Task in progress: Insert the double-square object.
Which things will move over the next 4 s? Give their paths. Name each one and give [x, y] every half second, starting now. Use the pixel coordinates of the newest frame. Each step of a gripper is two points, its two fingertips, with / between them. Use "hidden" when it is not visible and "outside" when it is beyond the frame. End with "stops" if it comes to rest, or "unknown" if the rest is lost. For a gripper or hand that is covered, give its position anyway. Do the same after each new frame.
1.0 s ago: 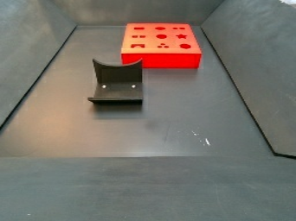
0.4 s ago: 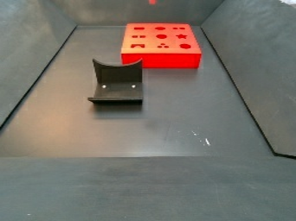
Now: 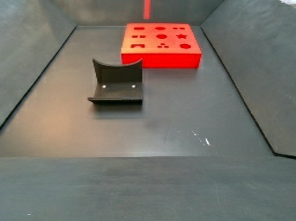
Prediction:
red double-square peg: [147, 2] [140, 11] [141, 17] [136, 13] [136, 13] [138, 18] [138, 20] [139, 22] [140, 29]
robot gripper: outside [145, 4]/[136, 4] [145, 11]/[136, 9] [139, 7]/[133, 6] [137, 8]/[134, 6] [138, 12]/[138, 10] [138, 14]/[138, 12] [139, 17]/[139, 14] [140, 24]/[140, 21]

